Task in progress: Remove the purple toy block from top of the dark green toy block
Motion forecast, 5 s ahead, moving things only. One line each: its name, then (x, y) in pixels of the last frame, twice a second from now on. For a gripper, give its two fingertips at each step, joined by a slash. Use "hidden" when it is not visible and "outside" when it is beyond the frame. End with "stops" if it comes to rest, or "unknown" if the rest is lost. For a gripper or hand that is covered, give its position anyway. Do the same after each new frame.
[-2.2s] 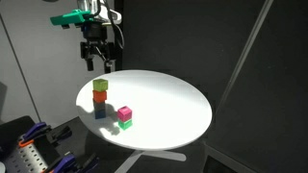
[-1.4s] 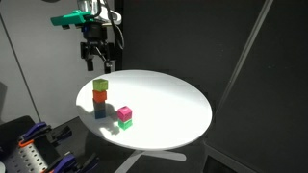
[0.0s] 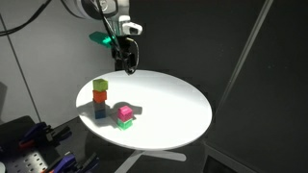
gripper: (129, 75)/(119, 68) (134, 82)/(126, 75) (134, 88)/(127, 81) (135, 92)/(127, 85) (138, 96)/(129, 89) (136, 101)/(127, 94) (134, 104)/(125, 97) (134, 107)/(126, 99) stops

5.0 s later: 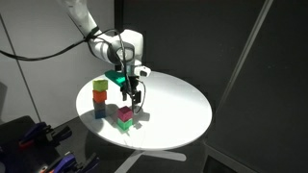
magenta toy block: (125, 114) (125, 114) (125, 114) (125, 114) (125, 114) (125, 114) (125, 111) (125, 105) (124, 99) (120, 92) (115, 89)
gripper: (134, 109)/(125, 101) (133, 110)/(124, 102) (131, 113)/(123, 105) (131, 115)/(122, 107) (130, 116)/(122, 108) (129, 118)/(122, 111) (129, 116)/(124, 112) (130, 110)/(125, 107) (129, 103)/(123, 100) (125, 95)/(118, 92) (119, 92)/(112, 89)

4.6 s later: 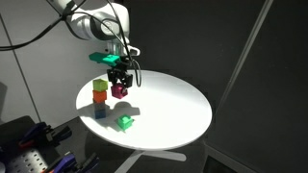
magenta toy block: (119, 91) (115, 88) (116, 89) (119, 92) (122, 95) (125, 98) (126, 101) (126, 103) (128, 105) (128, 107) (128, 108)
gripper: (123, 94)/(117, 91) (119, 91)/(112, 89) (121, 92)/(113, 90) (125, 96)/(118, 93) (127, 97)/(120, 95) (129, 100)/(122, 98) (130, 102)/(123, 100) (131, 105)/(124, 103) (132, 107)/(126, 105) (135, 108)/(124, 104) (136, 107)/(123, 103)

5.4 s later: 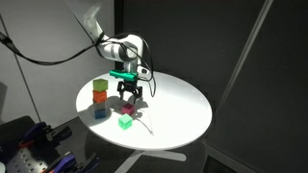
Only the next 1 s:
gripper: (135, 104)/(122, 100) (132, 100)/(121, 96) (127, 96)/(115, 91)

